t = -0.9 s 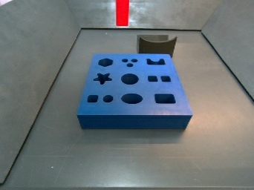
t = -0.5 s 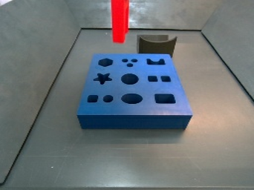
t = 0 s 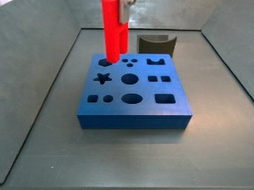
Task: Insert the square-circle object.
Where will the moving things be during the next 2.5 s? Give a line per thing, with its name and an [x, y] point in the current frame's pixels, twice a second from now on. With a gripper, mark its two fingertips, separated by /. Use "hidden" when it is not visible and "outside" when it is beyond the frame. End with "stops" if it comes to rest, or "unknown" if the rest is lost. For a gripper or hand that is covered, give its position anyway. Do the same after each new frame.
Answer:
red square-circle peg: [116, 29] [115, 41] [101, 57] [89, 64] [94, 75] [95, 88]
robot gripper: [125, 23]/[114, 19] [121, 38]/[112, 34] [104, 56]/[99, 50] [88, 65]/[88, 59] [92, 75]/[93, 68] [93, 87]/[94, 80]

